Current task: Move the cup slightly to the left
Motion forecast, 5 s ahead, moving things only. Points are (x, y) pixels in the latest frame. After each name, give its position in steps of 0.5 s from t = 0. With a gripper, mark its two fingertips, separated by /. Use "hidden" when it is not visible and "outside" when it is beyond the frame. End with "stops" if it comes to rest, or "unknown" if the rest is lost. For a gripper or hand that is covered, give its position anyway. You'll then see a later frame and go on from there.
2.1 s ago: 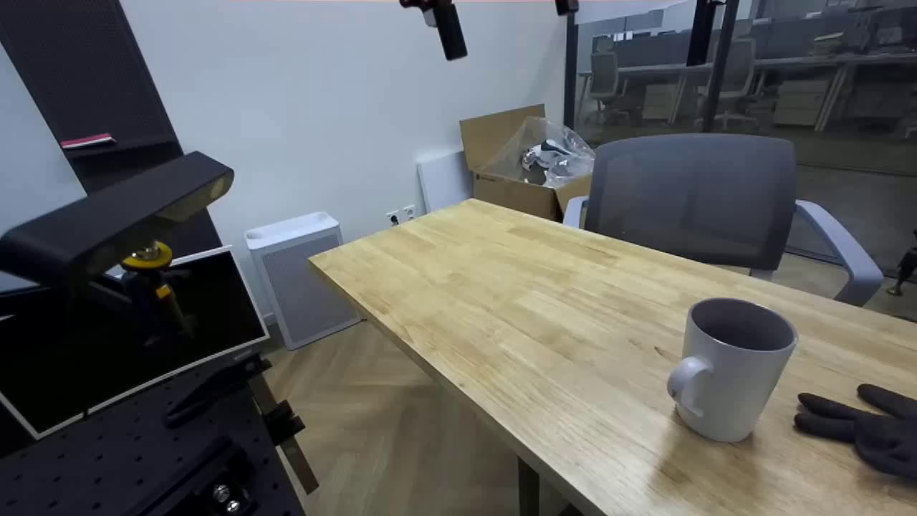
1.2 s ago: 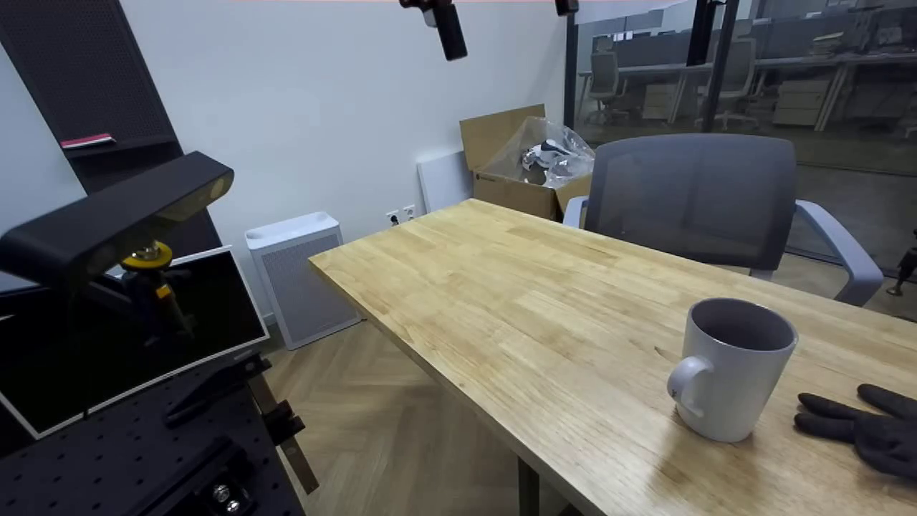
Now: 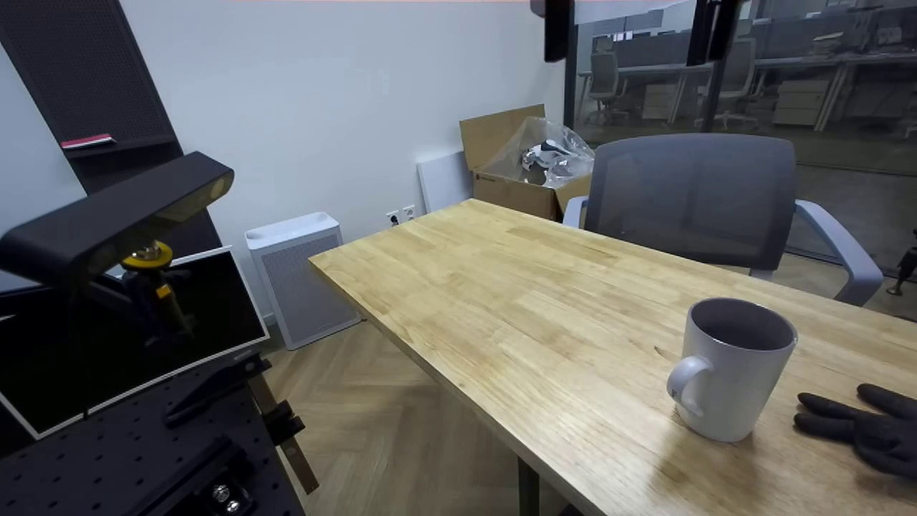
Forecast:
gripper: (716, 48)/(565, 53) (824, 79)/(651, 79) (877, 114)/(709, 111) (848, 188)/(703, 173) (786, 222)/(666, 204) (773, 230)/(657, 212) (772, 232)/(656, 213) (757, 259)/(649, 243) (742, 288)/(640, 270) (741, 307)/(640, 285) (749, 323)/(647, 299)

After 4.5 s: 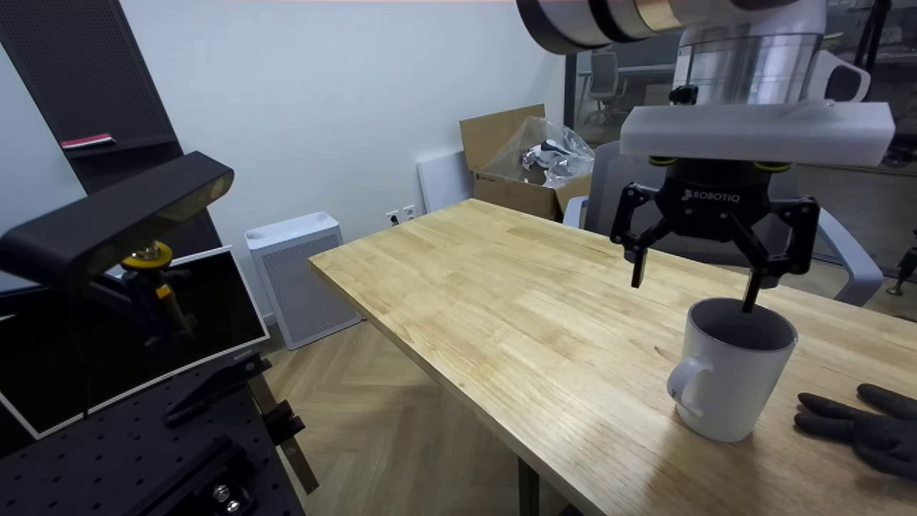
light grey mug: (734, 370) (734, 370) (734, 370) (735, 370) (736, 370) (744, 371) (754, 372) (764, 373) (784, 306) (786, 270) (752, 262)
gripper: (741, 308)/(640, 286) (749, 324)/(648, 300) (754, 345)/(653, 322) (758, 361)/(656, 337) (759, 369)/(657, 344) (746, 378)/(686, 362) (721, 382)/(704, 377) (723, 374)/(706, 370) (744, 307)/(727, 304) (750, 273)/(732, 271) (716, 260)/(700, 258)

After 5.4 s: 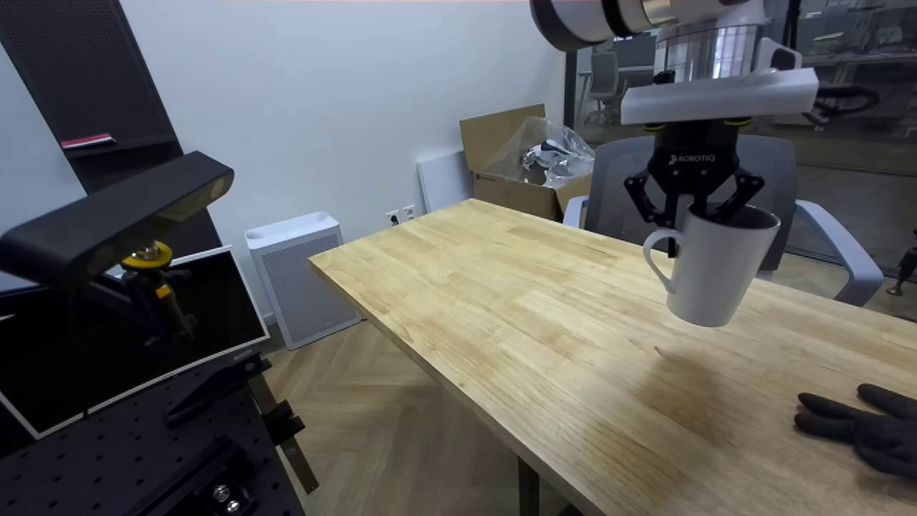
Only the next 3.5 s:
light grey mug: (716, 264) (694, 274) (676, 281) (676, 286) (681, 293) stops
gripper: (686, 259)/(672, 258) (667, 269)/(654, 268) (647, 280)/(635, 279) (655, 277)/(644, 277) (656, 289)/(644, 288) (678, 291)/(649, 291) (707, 280)/(640, 283) (691, 241)/(621, 249)

